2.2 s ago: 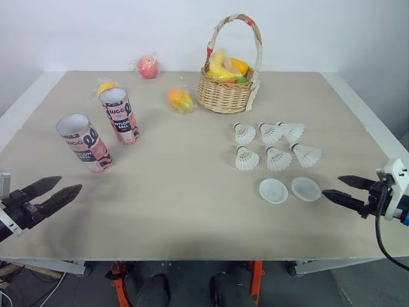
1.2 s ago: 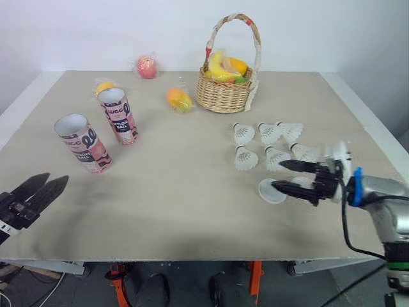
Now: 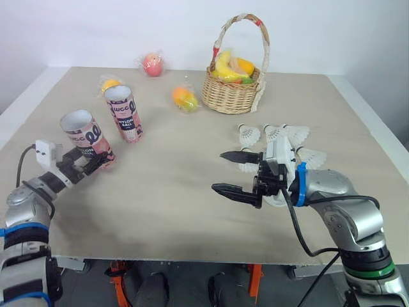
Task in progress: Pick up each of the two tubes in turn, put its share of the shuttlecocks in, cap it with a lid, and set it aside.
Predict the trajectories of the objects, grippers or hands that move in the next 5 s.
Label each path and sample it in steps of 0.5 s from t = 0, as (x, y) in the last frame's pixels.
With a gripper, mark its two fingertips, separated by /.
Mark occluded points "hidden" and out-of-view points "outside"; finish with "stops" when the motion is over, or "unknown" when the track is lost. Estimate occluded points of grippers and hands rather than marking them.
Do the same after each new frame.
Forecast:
pink shuttlecock tube: (88, 141) (91, 138) (97, 138) (109, 144) (121, 159) (137, 169) (144, 173) (147, 176) (150, 178) stops
white shuttlecock: (251, 160) (251, 160) (251, 160) (251, 160) (253, 161) (253, 161) (253, 161) (244, 157) (218, 144) (188, 141) (164, 161)
left gripper: (83, 146)/(109, 154) (91, 143)/(118, 150) (96, 142)/(120, 150) (108, 150)/(128, 160) (118, 166)/(127, 183) (130, 175)/(137, 191) (136, 179)/(141, 195) (138, 182)/(144, 198) (141, 185)/(147, 201) (143, 185)/(148, 201) (144, 186)/(150, 202)
right gripper: (219, 155)/(212, 186) (224, 153)/(215, 186) (226, 155)/(216, 187) (227, 156)/(217, 189) (233, 165)/(221, 194) (242, 162)/(221, 180) (249, 162)/(226, 171) (245, 162)/(230, 165) (228, 156)/(223, 158) (203, 151)/(201, 155) (191, 143)/(188, 158)

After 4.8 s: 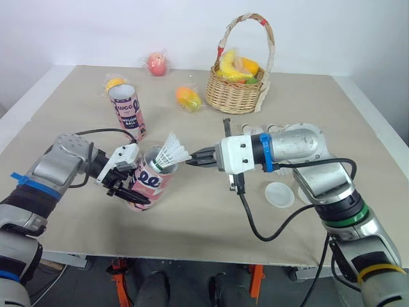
white shuttlecock: (170, 154) (156, 172) (153, 174) (153, 174) (154, 174) (155, 173) hidden hidden hidden hidden hidden
white shuttlecock: (252, 136) hidden (245, 133) (244, 133) (235, 119) (224, 103) (196, 130) (168, 158) (156, 169) stops
white shuttlecock: (286, 162) (286, 162) (282, 159) (278, 157) (278, 158) (280, 159) hidden hidden hidden hidden (277, 158)
round white plastic lid: (280, 194) (280, 194) (275, 192) stops
right gripper: (187, 158)/(185, 162) (196, 120)/(193, 150) (233, 133)/(219, 145) (243, 138)/(232, 140) (234, 127)/(227, 128) (224, 113)/(221, 114) (213, 127)/(211, 136) (201, 141)/(201, 158) (214, 151)/(210, 167) (243, 156)/(232, 167) (272, 162)/(254, 167)

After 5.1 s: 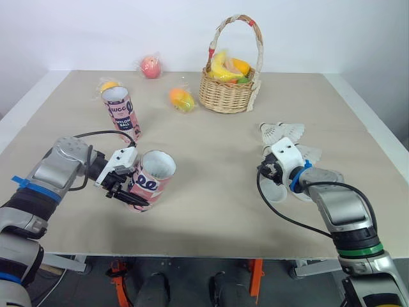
pink shuttlecock tube: (151, 180) (151, 180) (151, 180) (152, 180) (152, 180) (152, 180) (152, 180) (152, 179) (152, 178) (152, 178) (161, 170)
white shuttlecock: (277, 158) (277, 158) (273, 152) (237, 139) (188, 134) (173, 150) (158, 166) (158, 166) hidden hidden (164, 157)
left gripper: (144, 189)/(150, 205) (144, 189)/(150, 205) (144, 189)/(150, 205) (144, 188)/(150, 204) (144, 188)/(150, 204) (144, 188)/(150, 204) (144, 187)/(150, 203) (144, 187)/(150, 203) (144, 186)/(151, 202) (145, 186)/(151, 202) (159, 179)/(165, 196)
right gripper: (277, 163)/(259, 168) (274, 162)/(262, 163) (267, 157)/(262, 159) (246, 147)/(242, 150) (206, 140)/(203, 146) (193, 128)/(190, 142) (181, 116)/(178, 138) (165, 149)/(166, 152) (150, 169)/(151, 172) (162, 161)/(164, 165) (212, 152)/(214, 161)

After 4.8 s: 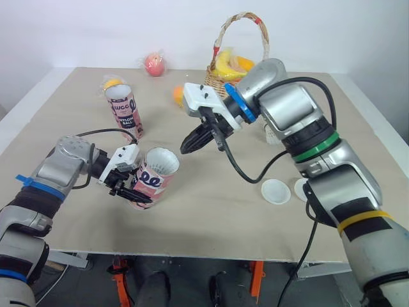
pink shuttlecock tube: (154, 178) (172, 159) (197, 180) (199, 179) (201, 178) (203, 178) (202, 177) (201, 177) stops
white shuttlecock: (160, 166) (171, 143) (197, 167) (199, 167) (201, 167) (203, 167) hidden hidden hidden hidden hidden
round white plastic lid: (276, 191) (279, 193) (273, 190) (264, 177) (254, 163) (224, 150) (208, 155) (202, 157) stops
left gripper: (146, 185)/(153, 201) (177, 169)/(183, 187) (202, 186)/(208, 203) (203, 185)/(209, 202) (205, 183)/(210, 200) (206, 182)/(211, 199) (205, 182)/(210, 199) stops
right gripper: (180, 149)/(182, 153) (260, 156)/(261, 173) (280, 173)/(280, 190) (267, 161)/(266, 172) (253, 148)/(252, 154) (217, 134)/(217, 138) (197, 141)/(198, 146) (190, 143)/(192, 147) (188, 141)/(190, 145) (188, 142)/(190, 147) (189, 146)/(191, 150)

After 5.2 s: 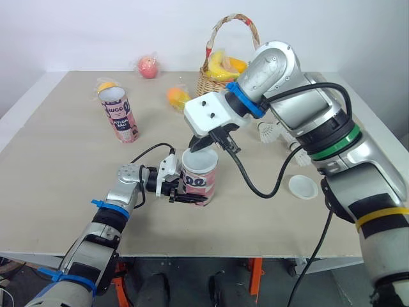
right gripper: (189, 147)/(191, 152) (188, 143)/(190, 148) (190, 145)/(192, 149) (187, 145)/(189, 150) (187, 146)/(189, 151) (187, 144)/(192, 154) (187, 141)/(196, 158) (187, 138)/(200, 163) (188, 145)/(197, 163) (188, 156)/(191, 161) (189, 158)/(192, 162)

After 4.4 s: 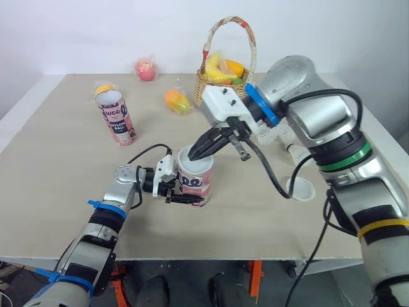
pink shuttlecock tube: (196, 177) (195, 177) (194, 178) (194, 180) (196, 175) (201, 172) (205, 169) (203, 168) (201, 169) (222, 157) (350, 117)
round white plastic lid: (196, 159) (195, 161) (195, 162) (194, 164) (197, 159) (201, 156) (206, 152) (204, 151) (202, 152) (224, 139) (366, 90)
left gripper: (200, 183)/(204, 200) (199, 183)/(204, 200) (199, 184)/(203, 200) (198, 185)/(203, 201) (201, 181)/(206, 198) (193, 176)/(197, 197) (185, 171)/(187, 196) (155, 139)/(160, 169) (155, 143)/(157, 177) (176, 140)/(177, 173) (209, 134)/(210, 165)
right gripper: (188, 156)/(190, 161) (189, 158)/(191, 162) (190, 160)/(192, 164) (190, 163)/(192, 167) (236, 134)/(236, 167) (230, 151)/(224, 180) (224, 168)/(213, 193) (210, 161)/(198, 186) (197, 166)/(185, 184) (213, 151)/(202, 169) (343, 108)/(331, 119)

